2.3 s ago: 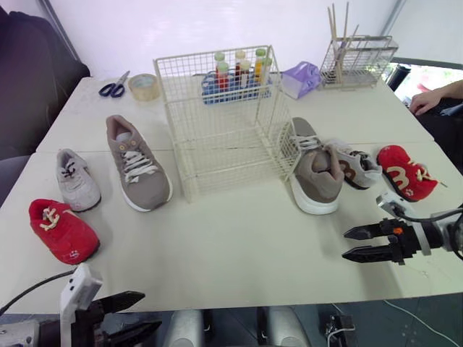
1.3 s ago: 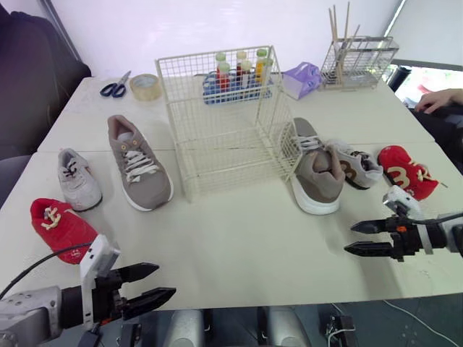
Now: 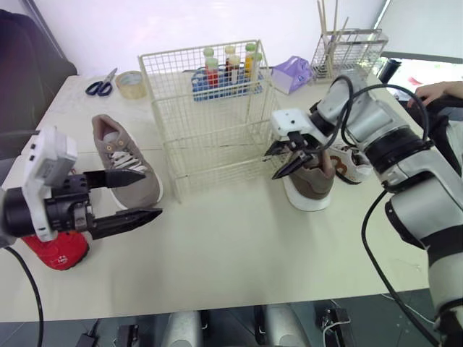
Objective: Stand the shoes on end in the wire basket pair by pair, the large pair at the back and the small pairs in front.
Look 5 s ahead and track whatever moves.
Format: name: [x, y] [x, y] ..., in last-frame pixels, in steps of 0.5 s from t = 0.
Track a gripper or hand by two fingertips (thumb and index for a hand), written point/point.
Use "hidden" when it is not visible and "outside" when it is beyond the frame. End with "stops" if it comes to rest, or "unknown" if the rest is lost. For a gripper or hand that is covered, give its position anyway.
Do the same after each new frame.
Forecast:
cream wire basket: [212, 123] [214, 126] [217, 129] [219, 132] [221, 132] [228, 134] [224, 136] [222, 137] [219, 138] [219, 139] [212, 138]
large taupe sneaker: [302, 163] [304, 164] [306, 164] [308, 165] [308, 165] [313, 166] [309, 167] [306, 167] [304, 166] [312, 168] [331, 85]
large taupe sneaker: [127, 163] [125, 159] [124, 154] [123, 150] [122, 150] [128, 150] [125, 152] [123, 154] [121, 155] [123, 154] [114, 155]
small white shoe with brown logo: [345, 159] [346, 160] [347, 160] [348, 161] [348, 161] [353, 165] [348, 164] [345, 164] [342, 164] [345, 164] [341, 160]
left gripper: [146, 176]/[163, 210] [151, 177]/[167, 211] [156, 178]/[171, 211] [161, 179]/[175, 211] [165, 182]/[178, 214] [172, 190]/[182, 223] [197, 197]/[210, 231] [216, 212]/[231, 250] [217, 222]/[233, 261] [213, 216]/[229, 252] [203, 197]/[216, 231]
right gripper: [264, 155]/[271, 179] [259, 166]/[263, 185] [255, 177]/[255, 190] [250, 188]/[247, 195] [259, 176]/[262, 205] [331, 124]/[326, 153] [339, 167]/[319, 183] [339, 183]/[310, 191] [327, 172]/[304, 176] [334, 167]/[320, 169] outside
human hand: [422, 106]/[408, 106] [423, 108]/[410, 108] [425, 111]/[412, 110] [427, 114]/[414, 112] [428, 111]/[415, 109] outside outside [422, 117]/[413, 115] [419, 119]/[409, 115] [423, 120]/[413, 116] [421, 112]/[411, 108]

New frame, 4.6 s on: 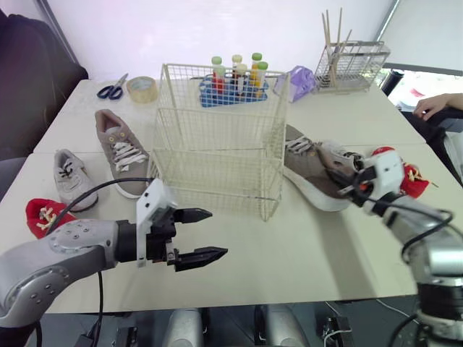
cream wire basket: [219, 140] [210, 138] [206, 136] [211, 134] [213, 134] [217, 133] [225, 133] [225, 134] [226, 134] [225, 134] [221, 134]
large taupe sneaker: [314, 168] [335, 64] [320, 42] [252, 142] [243, 172] [245, 193] [252, 176] [255, 131] [260, 132] [261, 132] [276, 77]
large taupe sneaker: [124, 154] [111, 156] [106, 155] [111, 152] [113, 150] [117, 149] [126, 147] [125, 149] [126, 149] [126, 149] [122, 149]
small white shoe with brown logo: [346, 164] [340, 159] [338, 157] [344, 158] [346, 160] [348, 160] [353, 162] [349, 164] stops
left gripper: [213, 214]/[229, 250] [200, 193]/[212, 226] [175, 178]/[185, 210] [130, 172]/[142, 204] [171, 178]/[176, 223] [197, 192]/[203, 229] [217, 194]/[225, 216] [226, 168]/[237, 185] [231, 172]/[241, 189] [231, 169]/[242, 193] [203, 166]/[212, 197]
right gripper: [336, 166]/[325, 168] outside outside [297, 83]/[307, 105] [283, 109]/[297, 130] [281, 127]/[297, 150] [341, 52]/[346, 101] [342, 103]/[336, 106] [303, 126]/[295, 132] [283, 140]/[275, 146] [303, 73]/[298, 76]
human hand: [424, 120]/[414, 116] [420, 110]/[410, 106] [418, 105]/[409, 101] [421, 108]/[412, 104] [425, 110]/[416, 107] [427, 110]/[419, 107] [434, 116]/[425, 113] [434, 115]/[425, 112] [437, 119]/[429, 117] [432, 119]/[423, 117] [427, 116]/[418, 113]

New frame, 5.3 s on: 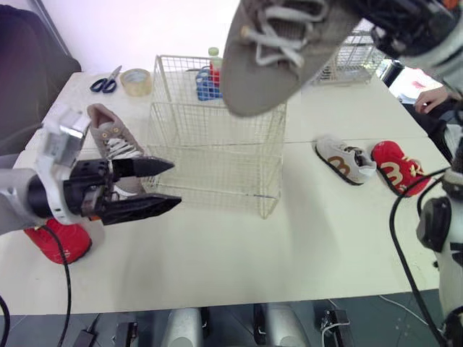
large taupe sneaker: [289, 22] [268, 40] [258, 50] [249, 65] [245, 79] [239, 81] [243, 83] [250, 84] stops
large taupe sneaker: [117, 150] [112, 151] [113, 151] [113, 151] [113, 151] [108, 153] [112, 152] [118, 149] [122, 148] [130, 136] [148, 85]
left gripper: [175, 165]/[182, 200] [137, 132]/[158, 168] [145, 134]/[165, 168] [151, 135]/[171, 167] [152, 135]/[173, 166] [101, 126]/[109, 148] [65, 130]/[69, 136] [95, 144]/[101, 147] [114, 153]/[119, 153] [124, 147]/[130, 143] [132, 86]/[140, 83]
right gripper: [331, 0]/[329, 0] [282, 22]/[276, 33] [272, 36]/[265, 54] [262, 49]/[256, 78] [272, 42]/[265, 81] [320, 10]/[312, 33] [289, 72]/[303, 110] [248, 130]/[271, 188] [246, 131]/[264, 186] [253, 117]/[265, 171] [285, 87]/[289, 138]

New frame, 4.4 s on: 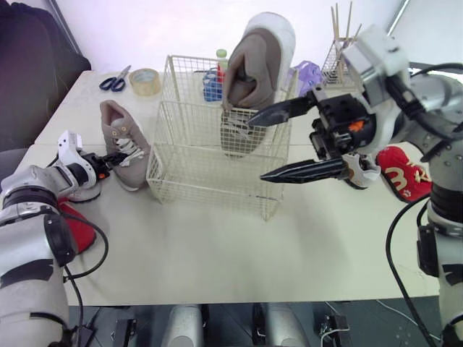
large taupe sneaker: [127, 146] [144, 95] [162, 45] [180, 21] [200, 37] [204, 52] [207, 68] [209, 77] [209, 78] [208, 81] [206, 82]
small white shoe with brown logo: [350, 164] [348, 163] [346, 162] [345, 162] [348, 163] [350, 163] [350, 163] [350, 163] [349, 163] [347, 163] [345, 146]
left gripper: [123, 160]/[128, 155] [130, 98]/[138, 95] [137, 37]/[148, 36] [151, 4]/[163, 8] [173, 15]/[186, 28] [168, 39]/[192, 60] [155, 53]/[188, 76] [148, 96]/[179, 120] [145, 158]/[171, 185] [200, 185]/[217, 222] [222, 195]/[234, 235]
right gripper: [247, 123]/[260, 178] [279, 93]/[284, 145] [311, 62]/[309, 112] [330, 50]/[322, 97] [327, 64]/[315, 108] [318, 83]/[305, 123] [313, 92]/[301, 130] [325, 87]/[308, 119] [344, 81]/[320, 102] [372, 141]/[344, 154] [389, 156]/[362, 165]

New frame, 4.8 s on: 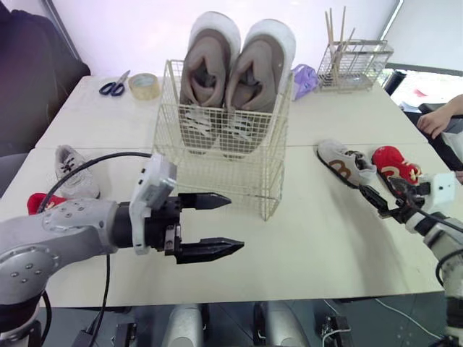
cream wire basket: [221, 136] [217, 136] [214, 136] [211, 137] [212, 136] stops
large taupe sneaker: [256, 87] [252, 87] [247, 86] [242, 85] [246, 84] [246, 84] [248, 84] stops
large taupe sneaker: [208, 82] [203, 82] [197, 81] [192, 80] [194, 79] [194, 79] [196, 79] stops
small white shoe with brown logo: [346, 163] [344, 120] [342, 76] [340, 33] [257, 165] [250, 176] [252, 165] [229, 125] [232, 118] [237, 125] [243, 123]
left gripper: [232, 201]/[245, 244] [207, 185]/[218, 220] [183, 169]/[192, 197] [158, 153]/[166, 173] [172, 152]/[168, 176] [216, 173]/[217, 202] [224, 176]/[228, 187] [211, 155]/[217, 160] [215, 153]/[221, 157] [216, 153]/[225, 162] [203, 152]/[214, 166]
right gripper: [389, 177]/[359, 186] [389, 125]/[367, 133] [389, 73]/[375, 81] [389, 20]/[383, 29] [266, 121]/[289, 150] [242, 143]/[275, 162] [254, 121]/[284, 158] [277, 119]/[279, 131] [275, 118]/[268, 129] [265, 121]/[258, 131] [262, 119]/[256, 127]
human hand: [433, 138]/[421, 132] [432, 134]/[421, 129] [431, 131]/[420, 125] [430, 127]/[420, 121] [430, 128]/[420, 122] [431, 129]/[421, 122] outside [430, 133]/[421, 128] stops

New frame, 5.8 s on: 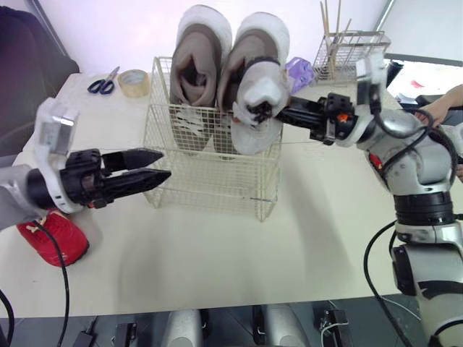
cream wire basket: [213, 135] [213, 135] [213, 135] [213, 135] [213, 135] [213, 135] [211, 135] [212, 135] [212, 134] [217, 134] [223, 134]
large taupe sneaker: [250, 85] [250, 85] [251, 85] [251, 85] [251, 84] [252, 83] [249, 83] [250, 83] [251, 81] [256, 82] [262, 84]
large taupe sneaker: [198, 79] [198, 79] [199, 79] [198, 79] [199, 78] [199, 77] [197, 77] [197, 77] [198, 76] [203, 76] [211, 78]
small white shoe with brown logo: [260, 106] [256, 129] [227, 147] [227, 148] [227, 148] [227, 148] [225, 148] [226, 148] [226, 146] [231, 147] [236, 148]
left gripper: [163, 154]/[172, 173] [165, 154]/[174, 172] [164, 153]/[174, 169] [150, 147]/[162, 161] [120, 137]/[137, 150] [104, 136]/[125, 152] [116, 147]/[138, 162] [38, 148]/[50, 153] [15, 154]/[23, 156] [37, 159]/[43, 162] [66, 164]/[71, 168]
right gripper: [273, 101]/[268, 113] [268, 123]/[263, 134] [278, 114]/[271, 146] [285, 97]/[279, 128] [283, 97]/[279, 131] [268, 119]/[264, 157] [265, 128]/[261, 166] [269, 116]/[279, 159] [254, 126]/[271, 177] [260, 129]/[278, 181] [273, 128]/[292, 181]

